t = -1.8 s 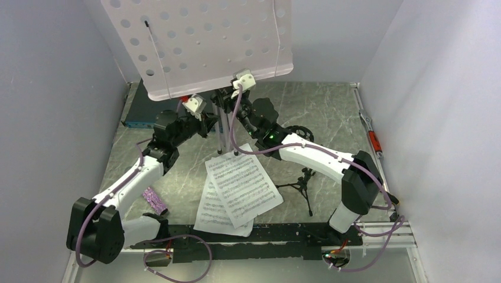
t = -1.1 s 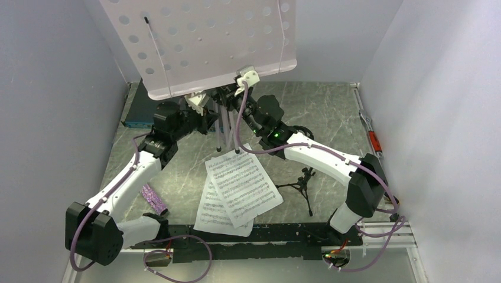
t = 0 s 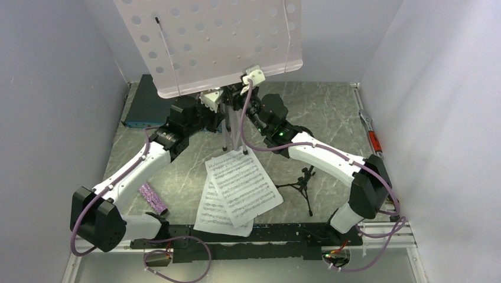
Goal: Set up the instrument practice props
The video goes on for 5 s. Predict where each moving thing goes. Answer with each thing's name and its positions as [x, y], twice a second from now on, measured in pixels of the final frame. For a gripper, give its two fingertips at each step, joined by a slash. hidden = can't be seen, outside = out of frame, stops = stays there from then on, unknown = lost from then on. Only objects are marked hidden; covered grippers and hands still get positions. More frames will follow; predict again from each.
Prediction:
pink perforated music stand: [212, 52] [211, 53] [211, 52] [212, 52] [213, 52] [231, 59] [232, 61] [228, 63] [221, 63] [213, 61] [213, 58]
robot's left gripper: [223, 113]/[223, 113] [225, 114]/[225, 115] [224, 112]/[224, 112] [226, 111]/[226, 111] [228, 112]/[228, 112] [227, 121]/[227, 121] [226, 122]/[229, 125] [220, 133]/[228, 138] [225, 138]/[227, 140] [222, 133]/[224, 134] [221, 129]/[223, 130]
robot's right gripper: [223, 83]/[227, 81] [224, 84]/[228, 82] [223, 82]/[227, 80] [225, 81]/[229, 79] [226, 81]/[230, 79] [231, 92]/[235, 91] [232, 94]/[236, 93] [231, 97]/[234, 95] [230, 98]/[234, 96] [224, 91]/[228, 89] [225, 86]/[228, 84]

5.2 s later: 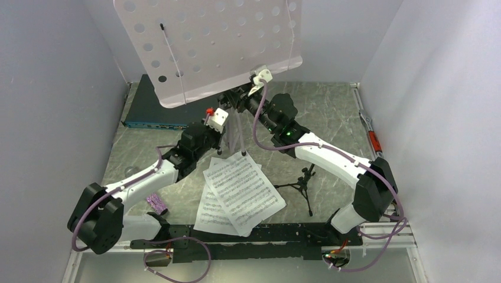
pink perforated music stand: [212, 56] [203, 58] [201, 59] [206, 56] [220, 50] [251, 47] [274, 52] [253, 48] [254, 47] [267, 50] [267, 50]
robot's left gripper: [220, 128]/[222, 129] [215, 132]/[217, 133] [214, 136]/[216, 137] [218, 130]/[220, 131] [230, 122]/[232, 123] [245, 119]/[247, 120] [254, 122]/[255, 124] [241, 117]/[244, 118] stops
robot's right gripper: [223, 85]/[226, 83] [217, 86]/[221, 83] [218, 87]/[221, 84] [222, 81]/[225, 78] [235, 73]/[239, 71] [255, 73]/[259, 71] [274, 81]/[279, 79] [292, 65]/[310, 61] [293, 71]/[322, 66] [300, 96]/[327, 93] [301, 110]/[324, 109]

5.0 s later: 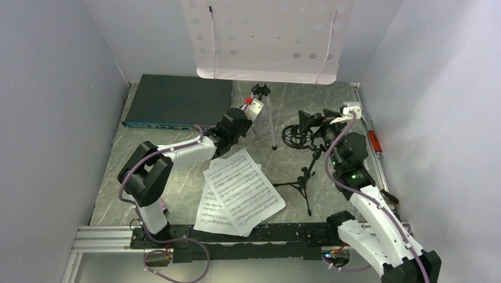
sheet music page: [244, 192] [244, 192] [244, 192] [244, 192] [244, 192] [241, 192] [237, 192] stops
black tripod microphone stand: [303, 166] [303, 164] [303, 166] [303, 166] [303, 166] [298, 165] [283, 168] [280, 169] [287, 172] stops
robot's right gripper: [301, 110]/[324, 109] [298, 110]/[319, 107] [304, 116]/[325, 114] [302, 143]/[321, 141] [296, 159]/[305, 157] [289, 157]/[295, 153] [263, 168]/[268, 161] [255, 166]/[263, 156] [270, 173]/[285, 163] [277, 185]/[293, 178] [285, 180]/[302, 178]

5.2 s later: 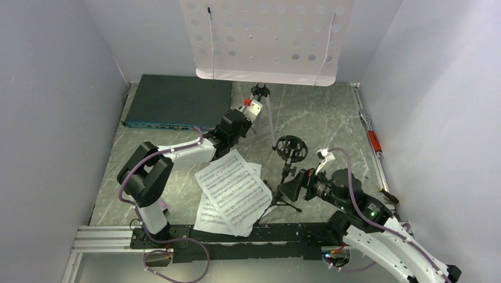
pink perforated music stand: [265, 52] [266, 51] [266, 51] [265, 53] [265, 54] [265, 54] [265, 54] [277, 51] [271, 50] [271, 52] [281, 54]
robot's right gripper: [278, 185]/[294, 179] [284, 191]/[300, 186] [288, 171]/[308, 176] [290, 153]/[309, 159] [278, 146]/[293, 147] [267, 138]/[276, 136] [267, 137]/[272, 135] [265, 135]/[266, 134] [269, 137]/[271, 135] [277, 140]/[280, 139] [285, 146]/[289, 145]

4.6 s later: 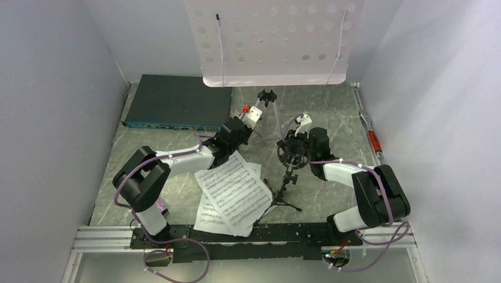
pink perforated music stand: [274, 52] [284, 55] [292, 57] [288, 55] [277, 50] stops
robot's right gripper: [279, 142]/[282, 140] [287, 148]/[291, 147] [290, 153]/[294, 152] [296, 152]/[301, 153] [309, 155]/[310, 155] [293, 143]/[308, 145] [291, 109]/[308, 105] [282, 105]/[295, 93] [280, 104]/[290, 91] [280, 96]/[288, 84] [286, 90]/[294, 84]

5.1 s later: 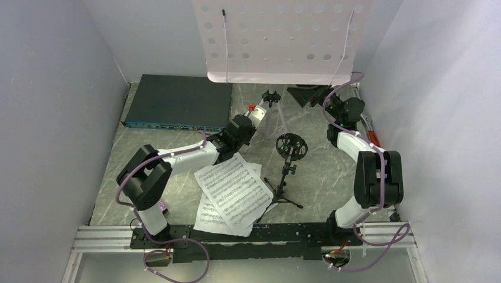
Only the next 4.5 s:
pink perforated music stand: [281, 51] [281, 51] [281, 51] [279, 51] [273, 50] [270, 49] [269, 48] [274, 48] [290, 49] [298, 52]
robot's left gripper: [247, 129]/[249, 130] [247, 129]/[249, 131] [247, 129]/[249, 131] [247, 129]/[249, 131] [246, 129]/[248, 131] [243, 132]/[245, 133] [244, 132]/[246, 133] [246, 133]/[248, 134] [246, 134]/[248, 135] [241, 145]/[251, 152]
robot's right gripper: [288, 88]/[295, 82] [280, 93]/[282, 86] [272, 90]/[273, 81] [264, 84]/[264, 80] [261, 83]/[262, 80] [259, 79]/[259, 76] [262, 76]/[262, 72] [268, 74]/[268, 70] [274, 75]/[275, 72] [278, 81]/[278, 78]

